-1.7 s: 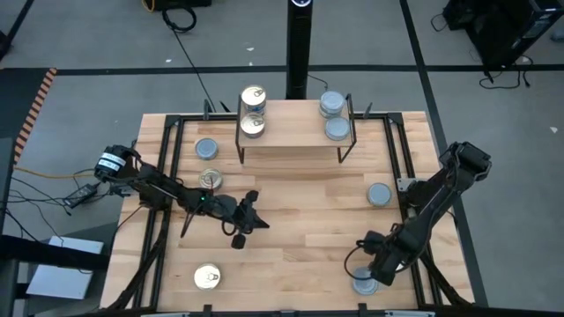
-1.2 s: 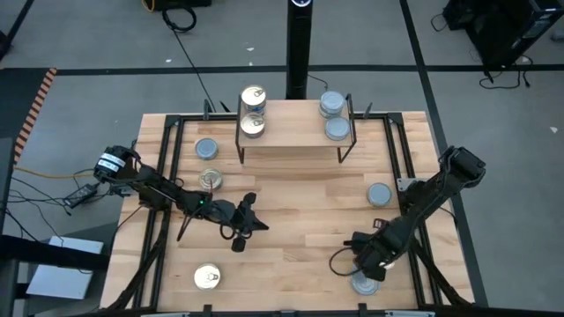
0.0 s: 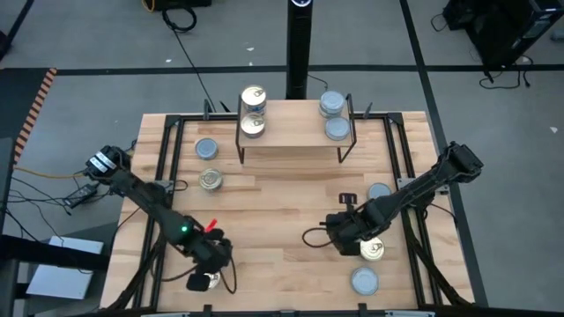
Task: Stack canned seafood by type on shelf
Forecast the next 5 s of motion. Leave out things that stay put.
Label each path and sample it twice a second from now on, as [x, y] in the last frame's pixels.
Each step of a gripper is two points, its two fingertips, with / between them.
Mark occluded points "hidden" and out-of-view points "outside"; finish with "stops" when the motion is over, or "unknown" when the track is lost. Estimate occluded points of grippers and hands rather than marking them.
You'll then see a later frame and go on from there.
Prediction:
silver pull-tab can: [207, 276] [207, 276] [207, 280] [214, 279] [225, 261] [230, 251] [230, 250] [231, 250] [232, 249] [233, 246] [239, 233]
robot's left gripper: [216, 268]/[216, 271] [209, 260]/[209, 267] [209, 265]/[209, 269] [212, 268]/[212, 268] [225, 249]/[225, 249] [230, 238]/[230, 239] [230, 235]/[231, 241] [228, 232]/[229, 238] [229, 239]/[230, 242] [231, 235]/[231, 235] [240, 226]/[240, 226]
robot's right gripper: [338, 225]/[338, 225] [328, 215]/[328, 215] [325, 213]/[325, 212] [321, 212]/[321, 212] [324, 211]/[324, 210] [322, 213]/[322, 212] [319, 215]/[319, 215] [319, 215]/[319, 215] [319, 215]/[319, 215] [319, 215]/[319, 215] [318, 209]/[318, 209]

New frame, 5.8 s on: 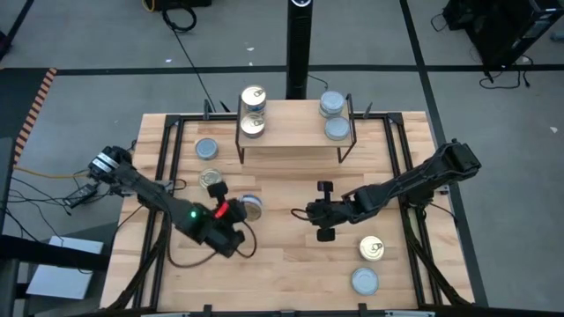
silver pull-tab can: [249, 208] [254, 153] [250, 115] stops
robot's left gripper: [244, 201]/[244, 201] [246, 145]/[246, 145] [243, 115]/[243, 115] [246, 107]/[246, 107] [244, 103]/[244, 103] [245, 105]/[245, 105] [268, 124]/[269, 125] [273, 164]/[273, 164] [267, 180]/[267, 180] [267, 184]/[267, 184] [267, 184]/[267, 184]
robot's right gripper: [309, 211]/[309, 210] [309, 212]/[309, 211] [309, 213]/[309, 212] [309, 213]/[309, 212] [309, 213]/[309, 213] [309, 213]/[309, 213] [303, 220]/[303, 220] [305, 230]/[305, 228] [312, 224]/[312, 223] [333, 261]/[333, 260] [351, 271]/[350, 265]

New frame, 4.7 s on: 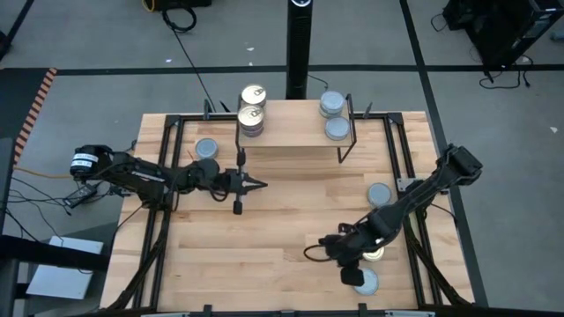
blue-grey can: [365, 281] [365, 281] [366, 282] [340, 259] [320, 232] [312, 219] stops
robot's left gripper: [267, 185]/[267, 185] [267, 183]/[267, 184] [267, 184]/[267, 185] [267, 185]/[267, 185] [266, 187]/[266, 187] [265, 195]/[265, 195] [263, 203]/[263, 204] [262, 202]/[261, 202] [258, 204]/[258, 204] [266, 198]/[266, 198] [264, 191]/[264, 192]
robot's right gripper: [339, 268]/[339, 264] [356, 273]/[355, 268] [357, 282]/[357, 282] [332, 258]/[332, 258] [315, 221]/[315, 221] [303, 213]/[303, 211] [299, 210]/[299, 208] [292, 211]/[292, 207] [282, 205]/[282, 203] [275, 211]/[275, 210] [274, 203]/[274, 202]

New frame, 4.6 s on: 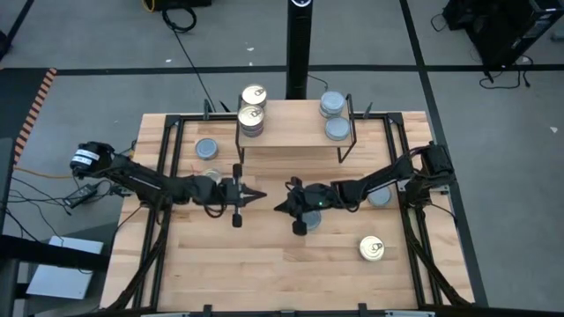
silver pull-tab can: [211, 180] [211, 180] [211, 180] hidden hidden hidden hidden hidden hidden hidden [206, 196]
robot's left gripper: [266, 194]/[266, 195] [263, 191]/[263, 192] [249, 188]/[250, 188] [225, 177]/[226, 177] [223, 188]/[223, 188] [204, 180]/[205, 180] [204, 192]/[204, 192] [210, 202]/[211, 202] [247, 211]/[247, 212] [254, 206]/[254, 207] [271, 200]/[271, 200]
robot's right gripper: [275, 210]/[275, 209] [274, 200]/[274, 199] [275, 195]/[275, 195] [276, 196]/[276, 195] [279, 197]/[280, 197] [280, 198]/[280, 197] [280, 198]/[280, 197] [280, 198]/[280, 197] [280, 204]/[281, 202] [295, 213]/[295, 212] [322, 226]/[322, 225]

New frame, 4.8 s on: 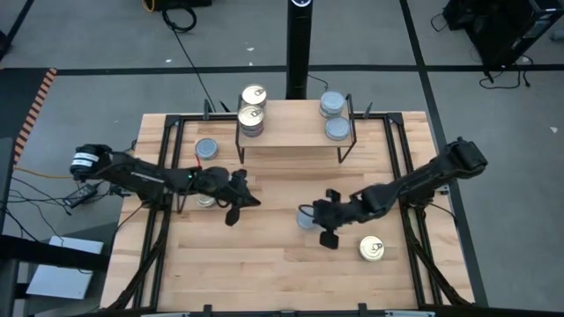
robot's left gripper: [261, 204]/[261, 204] [283, 202]/[283, 202] [288, 202]/[288, 203] [288, 202]/[288, 203] [290, 202]/[290, 202] [289, 203]/[289, 203] [289, 205]/[289, 206] [288, 201]/[288, 205] [287, 201]/[287, 205] [289, 200]/[289, 205] [293, 209]/[293, 211]
robot's right gripper: [314, 223]/[314, 222] [325, 229]/[325, 228] [324, 227]/[324, 226] [324, 226]/[324, 226] [323, 226]/[323, 226] [320, 224]/[320, 223] [318, 224]/[318, 224] [314, 223]/[314, 223] [311, 222]/[311, 221] [311, 225]/[311, 224] [315, 227]/[315, 226]

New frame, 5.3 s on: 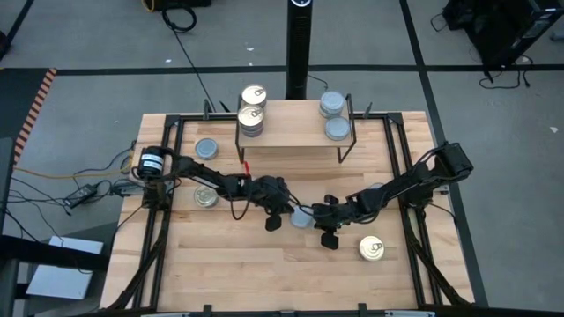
blue-grey can: [301, 216] [301, 216] [300, 216] [300, 216] [296, 215] [295, 215] [295, 215] [296, 215] [297, 215] [299, 214] [312, 211]
robot's left gripper: [294, 210]/[294, 211] [292, 208]/[292, 209] [291, 210]/[291, 211] [290, 210]/[290, 211] [289, 207]/[289, 208] [287, 206]/[287, 207] [281, 203]/[281, 204] [279, 208]/[279, 209] [281, 210]/[281, 211] stops
robot's right gripper: [315, 228]/[315, 227] [313, 227]/[313, 226] [313, 227]/[313, 227] [310, 227]/[310, 226] [310, 224]/[310, 223] [305, 223]/[305, 222] [302, 218]/[302, 218] [306, 216]/[306, 215] [308, 216]/[308, 215] [311, 217]/[311, 216] [315, 219]/[315, 218]

